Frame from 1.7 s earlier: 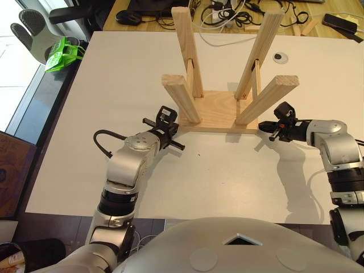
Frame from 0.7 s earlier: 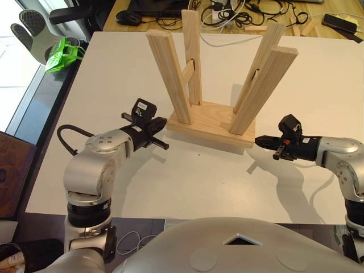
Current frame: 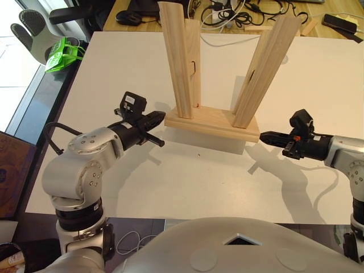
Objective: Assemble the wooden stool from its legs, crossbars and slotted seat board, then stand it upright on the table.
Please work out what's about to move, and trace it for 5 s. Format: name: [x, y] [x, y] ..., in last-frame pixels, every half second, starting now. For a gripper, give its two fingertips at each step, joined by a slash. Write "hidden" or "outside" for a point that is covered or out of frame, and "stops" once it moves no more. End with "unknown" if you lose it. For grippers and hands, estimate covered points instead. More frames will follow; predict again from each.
wooden stool: [217, 80] [217, 82] [218, 85] [219, 89] [219, 91] [219, 91] [221, 90] [224, 87] [227, 84] [237, 68] [236, 49]
left gripper: [164, 112]/[166, 114] [162, 107]/[163, 109] [161, 100]/[162, 103] [162, 92]/[163, 95] [154, 94]/[157, 101] [158, 105]/[165, 123] [170, 111]/[176, 133] [173, 112]/[178, 129] [176, 113]/[180, 126] [172, 89]/[176, 94] [162, 58]/[166, 50]
right gripper: [260, 135]/[259, 138] [263, 132]/[262, 135] [267, 127]/[267, 130] [276, 120]/[275, 122] [278, 124]/[276, 131] [272, 128]/[266, 144] [267, 126]/[260, 146] [266, 126]/[259, 142] [265, 127]/[258, 139] [278, 117]/[272, 122] [282, 97]/[278, 91]

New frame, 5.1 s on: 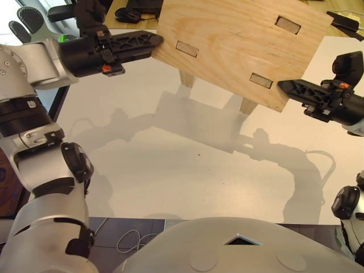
wooden stool: [234, 46] [235, 38] [239, 33] [242, 28] [242, 28] [251, 25] [254, 24] [257, 24] [264, 38] [259, 38] [263, 39]
left gripper: [159, 51]/[163, 39] [163, 36]/[166, 18] [172, 27]/[174, 13] [181, 7]/[185, 0] [180, 0]/[183, 0] [184, 0]/[187, 0] [184, 0]/[187, 0] [185, 0]/[189, 0] [185, 0]/[189, 0] [195, 0]/[198, 0] [193, 0]/[196, 0]
right gripper: [281, 91]/[278, 83] [280, 61]/[279, 46] [284, 52]/[284, 36] [283, 48]/[283, 32] [283, 47]/[284, 32] [293, 40]/[295, 24] [297, 39]/[299, 23] [299, 39]/[300, 23] [302, 43]/[304, 28] [294, 41]/[296, 26] [300, 44]/[303, 28]

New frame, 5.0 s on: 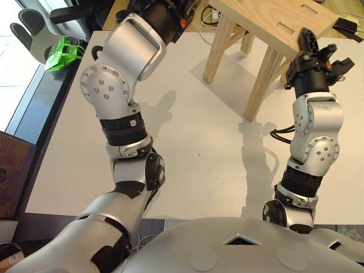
wooden stool: [263, 39] [259, 39] [258, 39] [257, 38] [259, 41] [244, 48] [237, 51] [237, 52] [222, 57] [212, 65] [204, 73]
left gripper: [193, 0]/[196, 0] [195, 5]/[196, 0] [197, 4]/[198, 0] [198, 4]/[200, 0] [199, 4]/[201, 0] [198, 5]/[200, 0] [198, 6]/[199, 0] [198, 6]/[200, 0] [207, 12]/[209, 0] [217, 24]/[220, 9] [211, 38]/[213, 23]
right gripper: [300, 44]/[303, 28] [292, 46]/[295, 31] [293, 40]/[296, 25] [294, 35]/[297, 19] [295, 43]/[297, 28] [277, 52]/[279, 37] [269, 55]/[271, 40] [268, 56]/[270, 41] [259, 61]/[259, 46] [251, 70]/[250, 57] [247, 79]/[245, 68]

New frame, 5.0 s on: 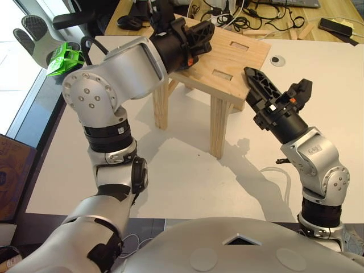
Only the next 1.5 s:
wooden stool: [204, 73] [204, 75] [205, 73] [220, 59]
left gripper: [211, 38]/[213, 23] [212, 38]/[215, 25] [213, 35]/[215, 22] [226, 2]/[233, 0]
right gripper: [247, 79]/[245, 68] [277, 97]/[280, 89] [286, 76]/[298, 77] [308, 37]/[325, 39]

